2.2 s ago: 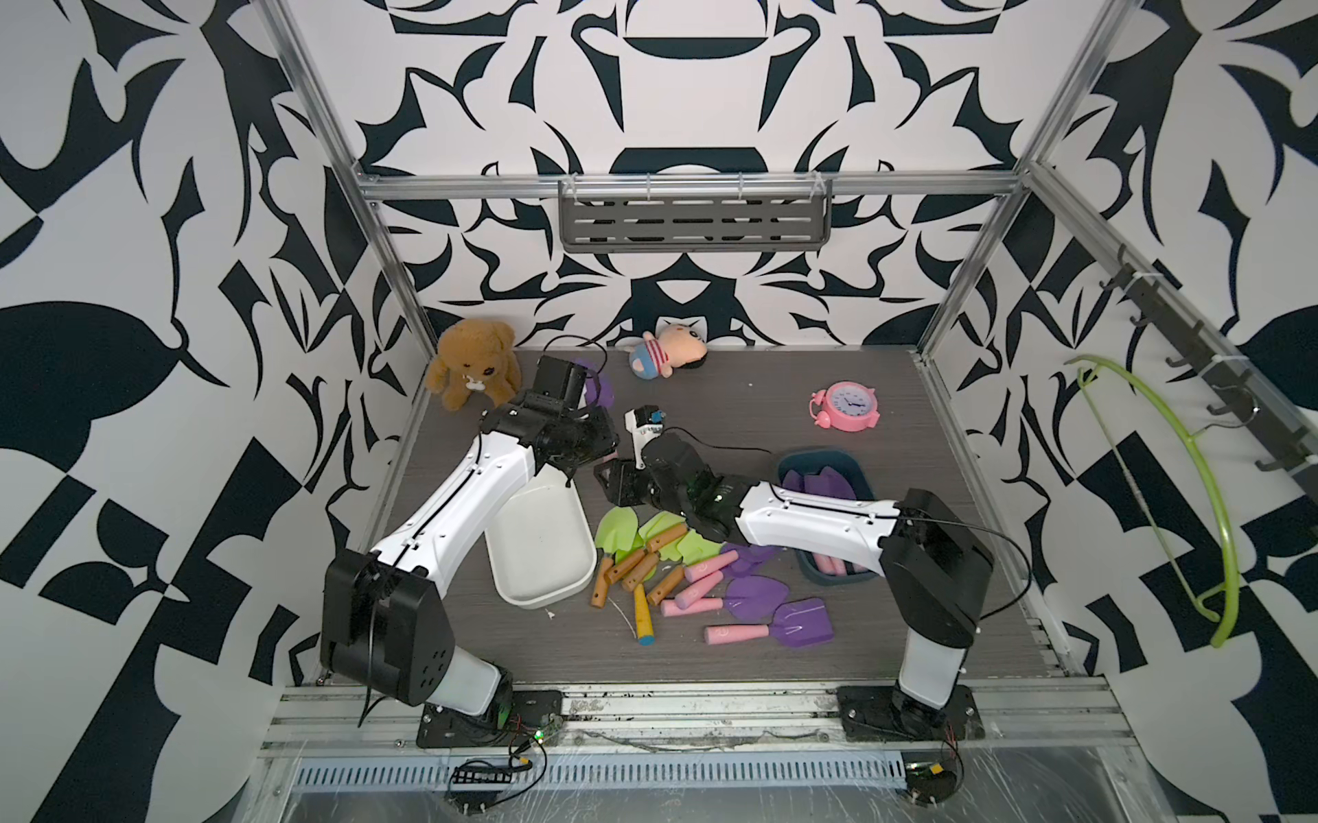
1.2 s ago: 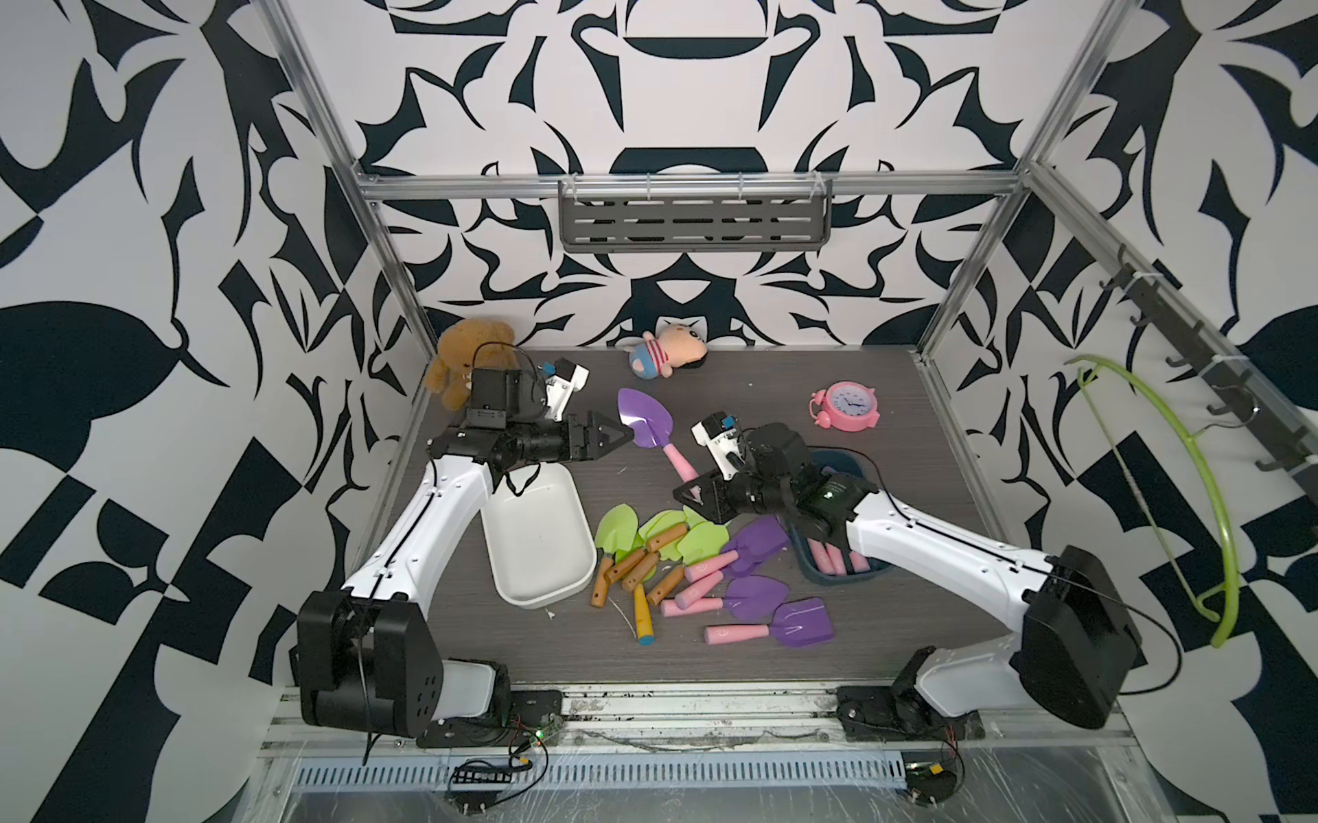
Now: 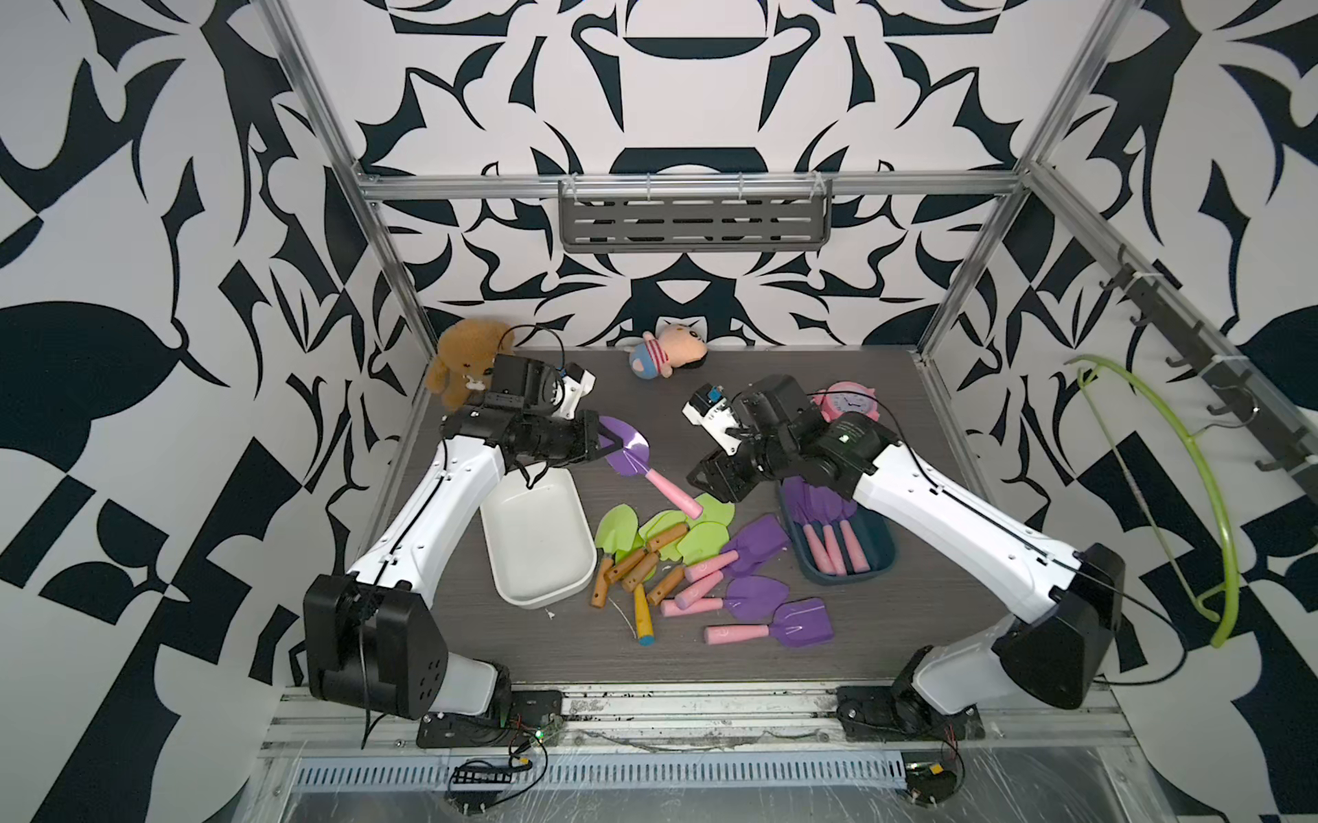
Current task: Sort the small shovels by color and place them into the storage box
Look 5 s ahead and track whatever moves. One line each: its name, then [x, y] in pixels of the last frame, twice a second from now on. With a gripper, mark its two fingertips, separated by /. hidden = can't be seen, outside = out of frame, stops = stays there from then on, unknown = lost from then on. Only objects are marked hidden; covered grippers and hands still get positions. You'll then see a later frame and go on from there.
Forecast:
purple pointed shovel with pink handle: [640, 461] [659, 477] [688, 476] [766, 494] [811, 511] stops
left gripper: [622, 438]/[622, 446] [632, 453]/[632, 461] [646, 444]/[646, 456] [648, 458]/[650, 471] [647, 469]/[649, 481] [647, 473]/[647, 486] [648, 481]/[644, 493] [649, 488]/[640, 500] [693, 546]/[679, 562] [712, 564]/[697, 581] [713, 558]/[701, 576]
right gripper: [694, 473]/[708, 490] [669, 492]/[682, 496] [697, 489]/[710, 493] [768, 501]/[781, 502] [807, 514]/[824, 512] [799, 515]/[815, 517] [784, 513]/[797, 522] [770, 510]/[778, 527] [766, 521]/[774, 537] stops

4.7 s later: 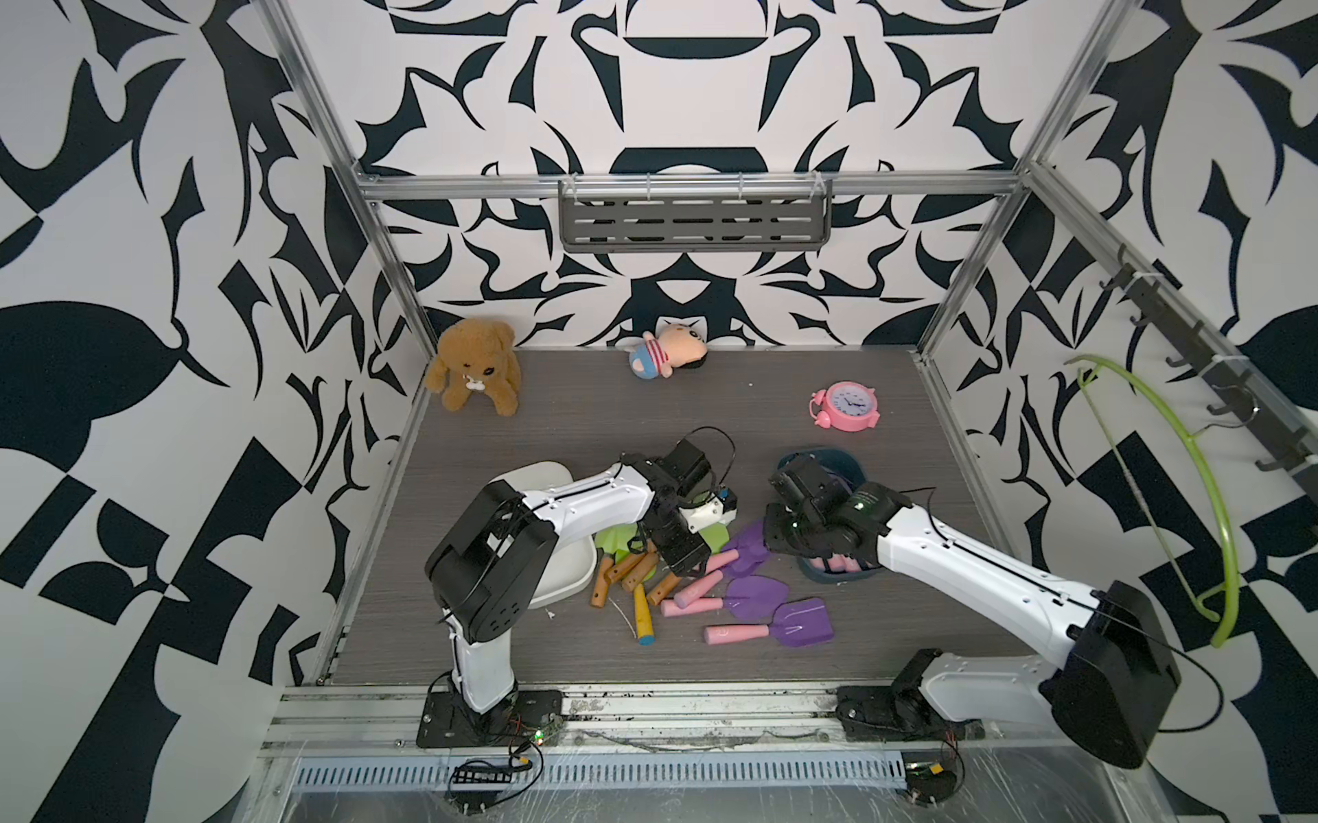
purple square shovel with pink handle: [743, 547] [743, 547] [741, 545] [713, 484] [707, 472] [704, 467] [715, 467] [708, 465] [686, 477] [669, 495] [670, 493]
left gripper: [713, 560]/[698, 578] [713, 558]/[702, 574] [711, 553]/[702, 568] [686, 508]/[675, 518] [685, 503]/[674, 515] [686, 500]/[675, 512] [696, 502]/[686, 516] [700, 498]/[690, 514] [660, 456]/[658, 468] [651, 458]/[649, 468] [646, 461]/[644, 470]
right gripper: [764, 529]/[772, 545] [764, 529]/[772, 545] [764, 529]/[772, 545] [743, 496]/[752, 512] [715, 492]/[723, 508] [700, 484]/[706, 500] [696, 479]/[702, 494] [696, 481]/[706, 492] [687, 497]/[699, 506] stops

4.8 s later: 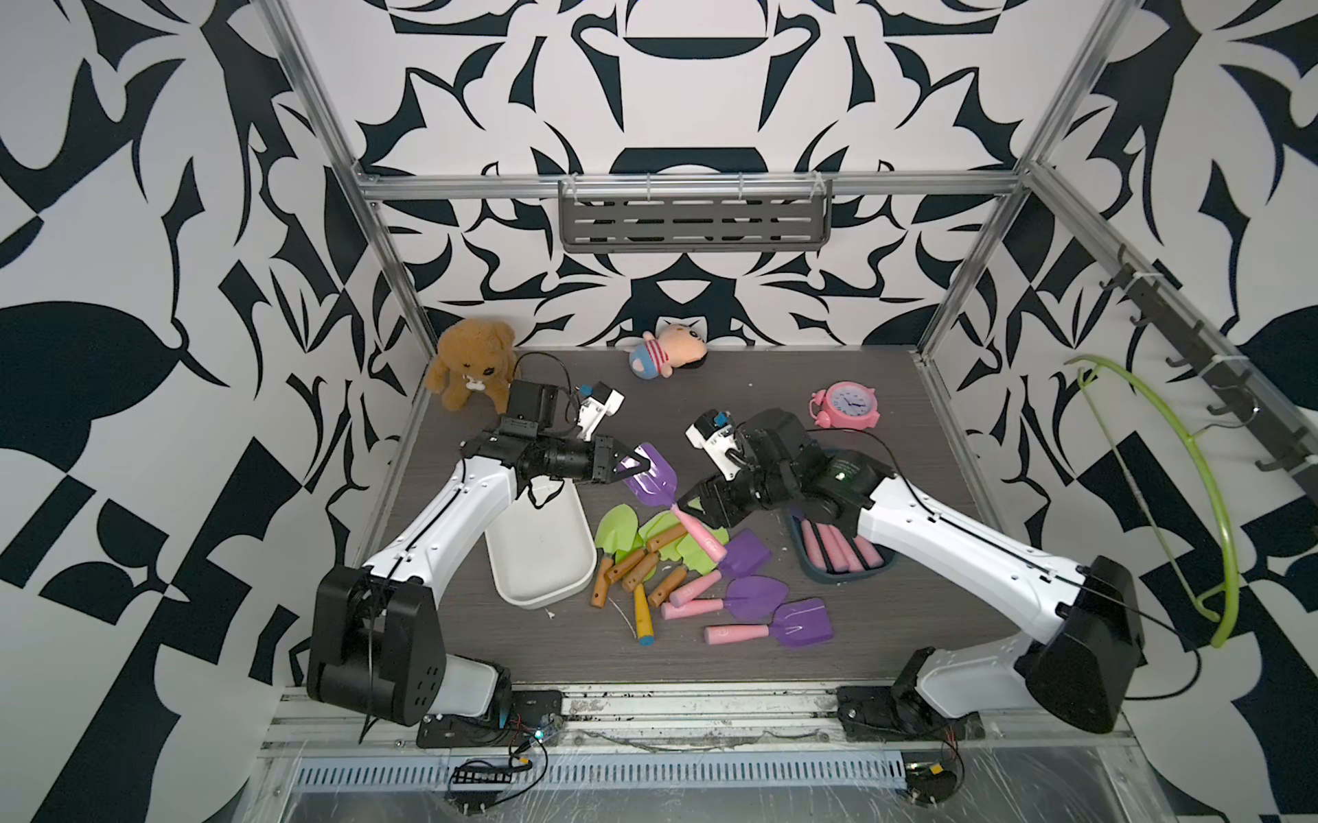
purple square shovel with pink handle: [671, 494] [669, 493] [668, 492] [691, 484] [785, 501] [809, 511] stops
left gripper: [649, 461]/[647, 469] [643, 462]/[641, 470] [639, 463]/[637, 471] [650, 458]/[647, 471] [661, 467]/[659, 479] [663, 471]/[661, 483] [663, 473]/[661, 485] [666, 483]/[659, 495] [703, 551]/[689, 565] [716, 573]/[703, 587] [705, 555]/[693, 568]
right gripper: [682, 496]/[694, 512] [679, 500]/[693, 511] [678, 505]/[691, 509] [699, 498]/[711, 500] [785, 509]/[799, 508] [805, 517]/[820, 515] [805, 520]/[825, 518] [807, 517]/[827, 515] [812, 498]/[821, 513] [807, 495]/[813, 514] [785, 492]/[791, 511]

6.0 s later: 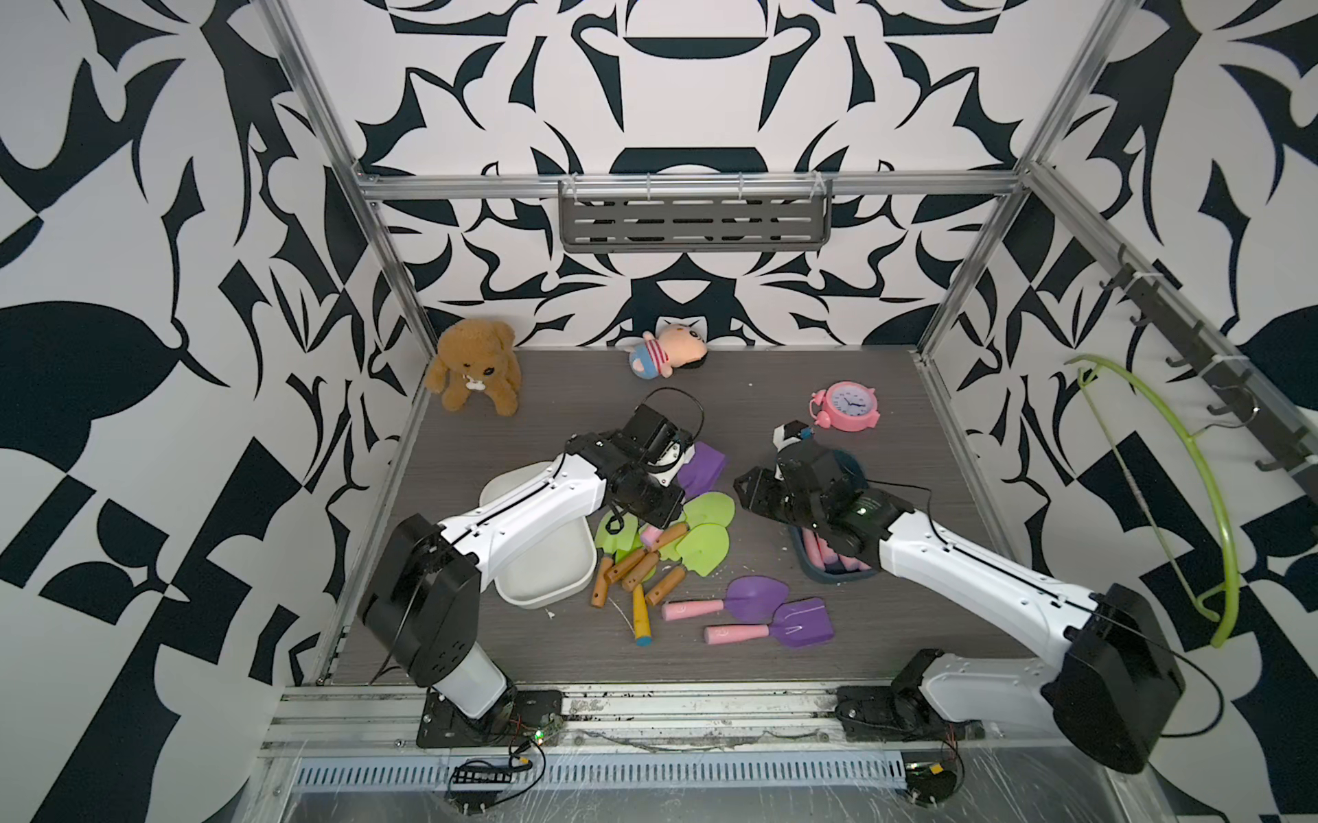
purple square shovel with pink handle: [686, 486] [680, 474] [675, 470] [673, 470] [675, 471] [679, 487] [685, 519] [688, 530] [688, 524] [689, 516] [693, 511]
left gripper: [678, 508]/[665, 516] [671, 498]/[658, 507] [670, 494]/[655, 502] [670, 493]/[655, 501] [677, 495]/[661, 504] [673, 482]/[661, 494] [663, 475]/[657, 488] [665, 496]/[660, 505] [664, 492]/[660, 500] [662, 483]/[658, 491] [666, 478]/[660, 489]
right gripper: [733, 484]/[741, 502] [712, 464]/[719, 482] [704, 455]/[711, 473] [698, 449]/[705, 467] [689, 451]/[696, 467] [687, 463]/[694, 475] [680, 488]/[688, 497] [681, 501]/[691, 512] [688, 506]/[700, 518] [692, 521]/[706, 527] [700, 522]/[713, 526]

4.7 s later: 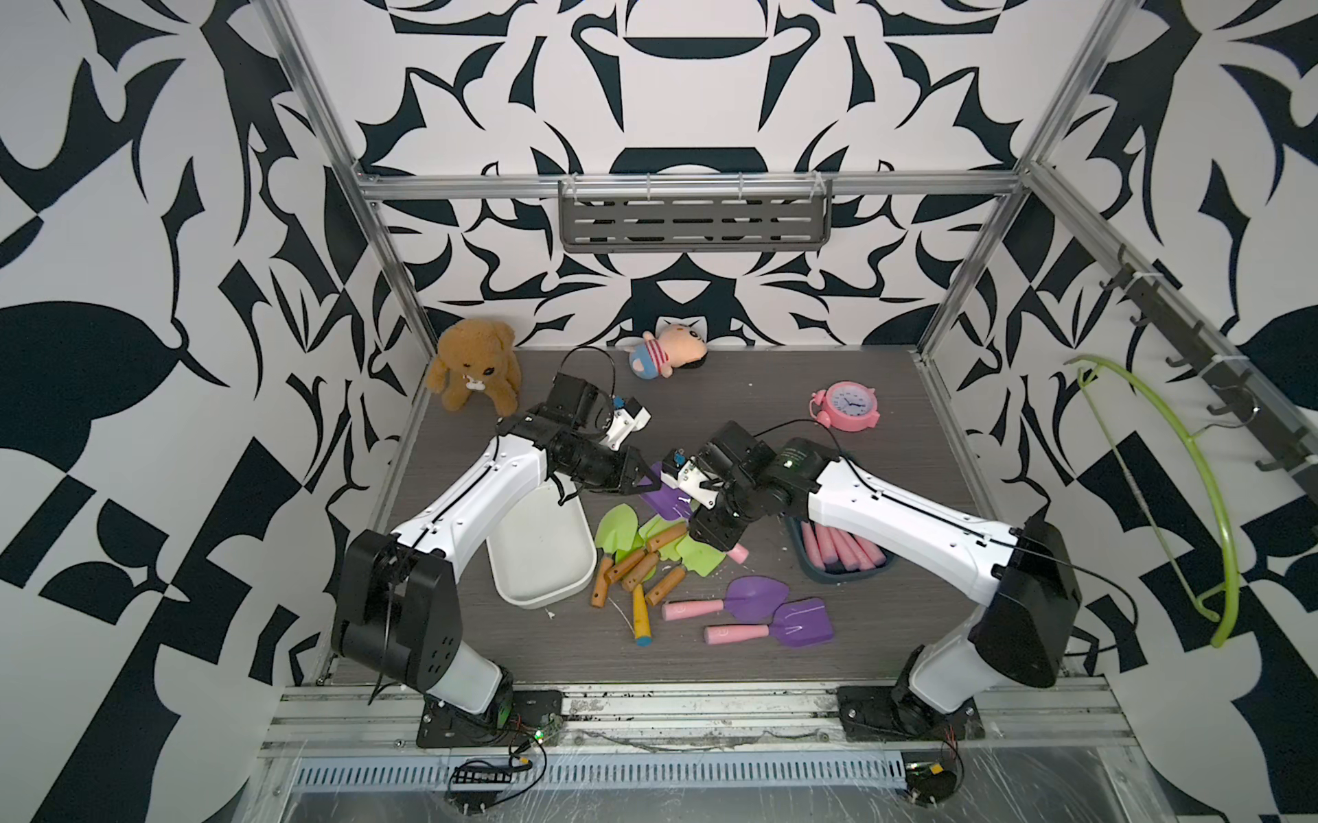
purple square shovel with pink handle: [690, 512] [700, 508] [739, 501] [822, 508] stops
purple pointed shovel with pink handle: [733, 601] [733, 601] [733, 601] [733, 601] [733, 601] [733, 601] [733, 601] [733, 601] [733, 601] [733, 596] [733, 568]
left gripper: [661, 479]/[657, 488] [669, 476]/[663, 488] [676, 472]/[672, 484] [678, 475]/[673, 488] [678, 479]/[673, 492] [675, 484]/[669, 494] [701, 550]/[689, 565] [717, 593]/[703, 609] [718, 598]/[709, 614] [719, 595]/[712, 610] [719, 570]/[711, 583]
right gripper: [694, 527]/[708, 531] [708, 519]/[720, 523] [744, 513]/[757, 515] [822, 508]/[836, 506] [822, 512]/[838, 510] [820, 512]/[840, 508] [816, 506]/[829, 515] stops

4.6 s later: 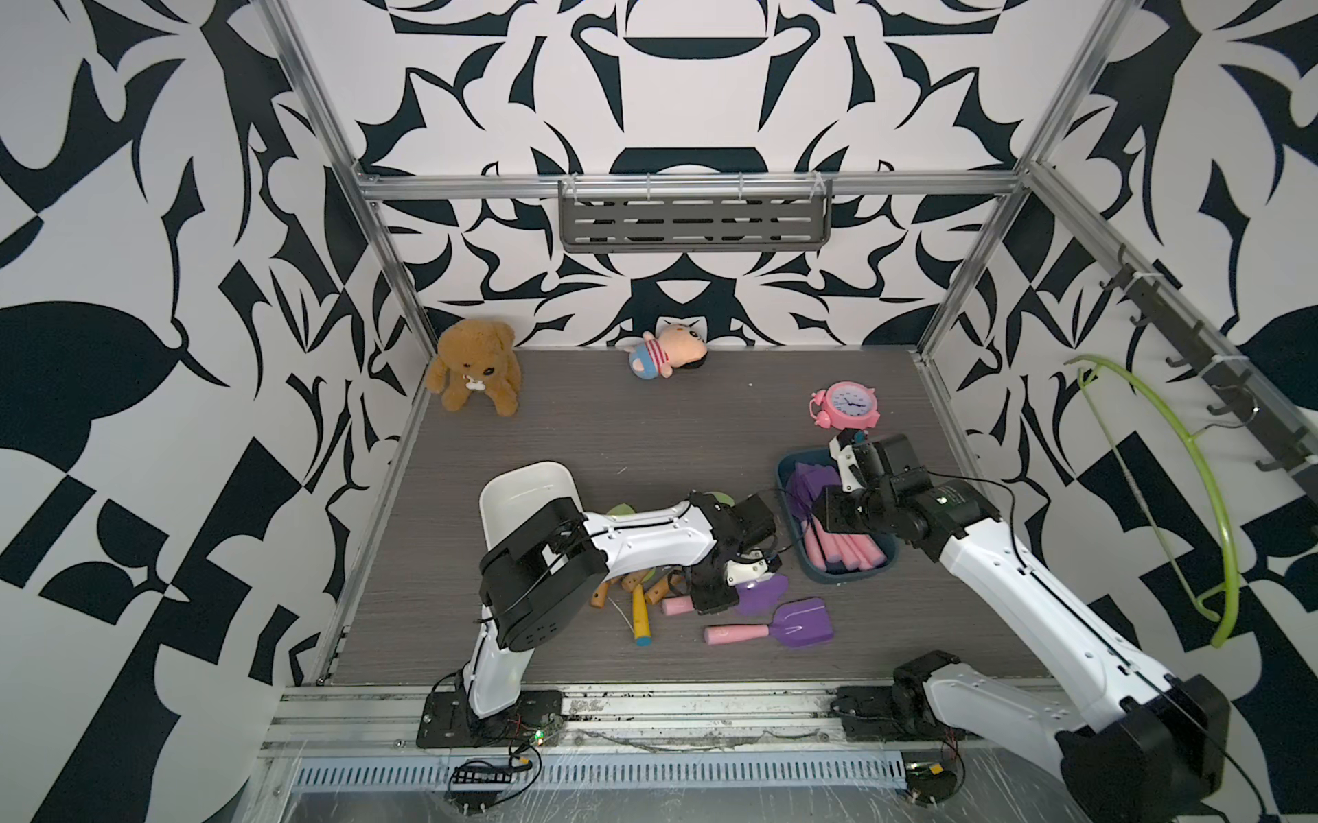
purple pointed shovel with pink handle: [733, 595] [733, 562] [655, 453] [643, 453] [638, 453] [638, 451] [647, 461] [666, 492] stops
left gripper: [719, 595]/[713, 609] [719, 564]/[711, 576] [655, 475]/[643, 481] [649, 473]/[636, 479] [645, 473]/[632, 479] [647, 471]/[634, 479] [665, 457]/[657, 471] [642, 466]/[636, 479] stops
right gripper: [816, 506]/[824, 523] [811, 504]/[820, 521] [737, 500]/[745, 521] [657, 504]/[665, 525] [636, 498]/[647, 516] [632, 496]/[643, 510] [659, 510]/[669, 518] [696, 533]/[706, 538] [706, 532]/[719, 540] [706, 510]/[720, 525] [678, 510]/[692, 516]

